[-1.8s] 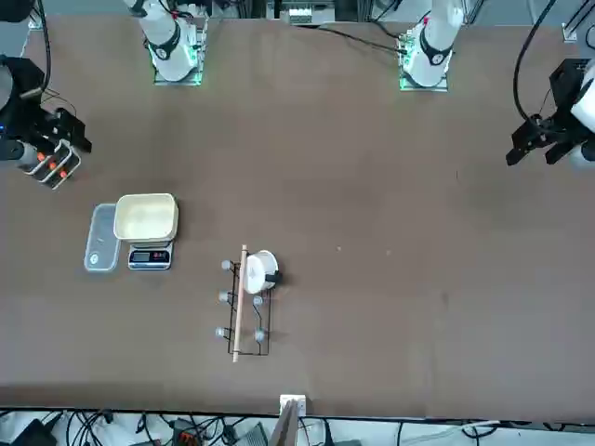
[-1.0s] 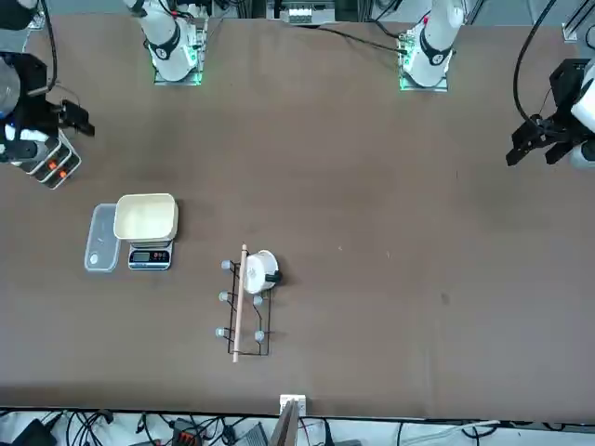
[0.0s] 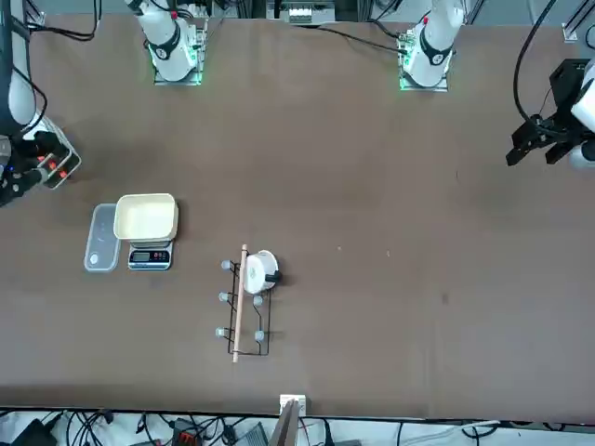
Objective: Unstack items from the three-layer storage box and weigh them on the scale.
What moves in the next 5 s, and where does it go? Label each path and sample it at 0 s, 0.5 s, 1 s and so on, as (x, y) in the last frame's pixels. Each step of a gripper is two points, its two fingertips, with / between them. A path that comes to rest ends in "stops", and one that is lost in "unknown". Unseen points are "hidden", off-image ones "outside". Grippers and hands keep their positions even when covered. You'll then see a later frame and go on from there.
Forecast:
top drawer with orange handle: (32, 145) (32, 145) (32, 145) (32, 145) (32, 145) (32, 145) (32, 145) (33, 146) (33, 147) (39, 155) (49, 170)
left gripper: (54, 136)/(44, 135) (42, 132)/(27, 128) (42, 132)/(26, 134) (42, 133)/(25, 140) (41, 132)/(25, 140) (40, 132)/(28, 139) (41, 134)/(32, 139) (43, 136)/(36, 140) (45, 138)/(39, 142) (53, 148)/(48, 151) (65, 162)/(59, 167)

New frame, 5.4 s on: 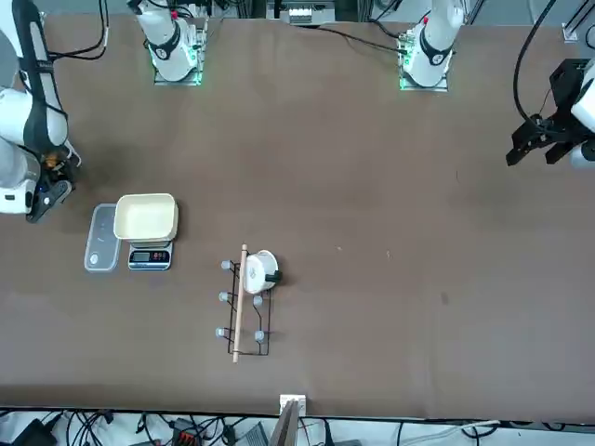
brown chicken wing: (52, 166) (53, 172) (53, 173) (53, 173) (53, 173) (53, 173) (52, 173) (50, 173) (71, 178) (108, 193) (135, 213)
left gripper: (69, 164)/(60, 170) (56, 155)/(49, 163) (56, 153)/(47, 162) (61, 154)/(50, 164) (62, 155)/(51, 164) (64, 157)/(55, 166) (61, 159)/(54, 167) (58, 162)/(52, 168) (79, 174)/(75, 181) (115, 195)/(113, 203) (139, 212)/(138, 220)

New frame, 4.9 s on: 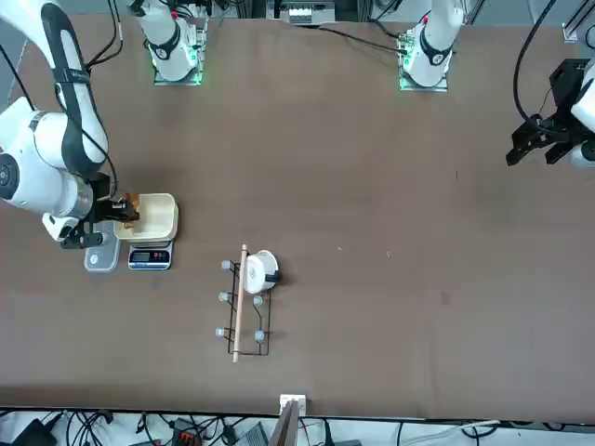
top drawer with orange handle: hidden hidden hidden (52, 175) (52, 175) (47, 167) (40, 157) (35, 150) (32, 145) stops
brown chicken wing: (131, 210) (142, 220) stops
left gripper: (139, 213)/(138, 219) (135, 205)/(132, 216) (107, 190)/(103, 199) (77, 175)/(70, 182) (76, 174)/(70, 179) (72, 166)/(65, 171) (65, 156)/(58, 160) (58, 148)/(52, 152) (53, 142)/(47, 146) (53, 142)/(47, 147) (63, 153)/(53, 159)

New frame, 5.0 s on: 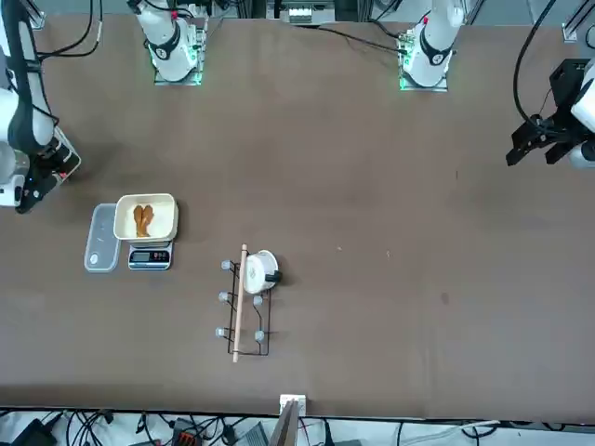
middle drawer with orange handle: (43, 154) (43, 154) (43, 154) (43, 154) (43, 154) (43, 154) (43, 154) (43, 154) (43, 154) (47, 161) (56, 174)
left gripper: (63, 153)/(53, 159) (67, 156)/(52, 164) (64, 153)/(49, 161) (63, 151)/(48, 160) (62, 151)/(48, 159) (60, 153)/(50, 159) (58, 154)/(52, 159) (58, 155)/(53, 159) (58, 155)/(53, 159) (62, 162)/(58, 165) (73, 174)/(67, 179)

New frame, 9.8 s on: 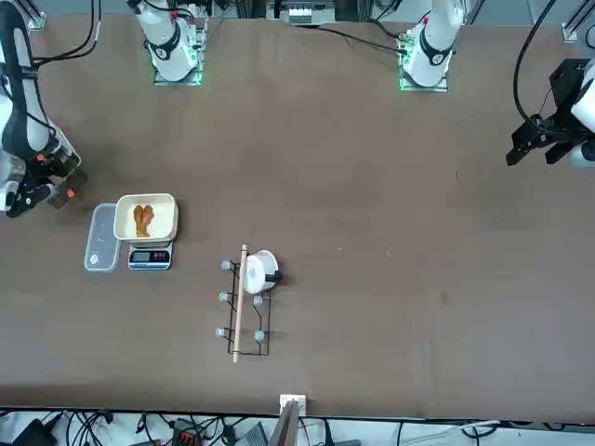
middle drawer with orange handle: (60, 180) (60, 180) (60, 180) (60, 180) hidden hidden (60, 180) (60, 180) (58, 176) (52, 168) (46, 160)
small white wrapped snack: (59, 175) (70, 183) (96, 194) (126, 209) (132, 220) stops
left gripper: (67, 166)/(61, 172) (78, 176)/(74, 182) (104, 192)/(101, 198) (133, 209)/(132, 214) (137, 211)/(136, 218) (111, 200)/(110, 209) (89, 189)/(87, 197) (90, 184)/(85, 190) (88, 178)/(82, 183) (82, 170)/(76, 174) (75, 162)/(70, 165)

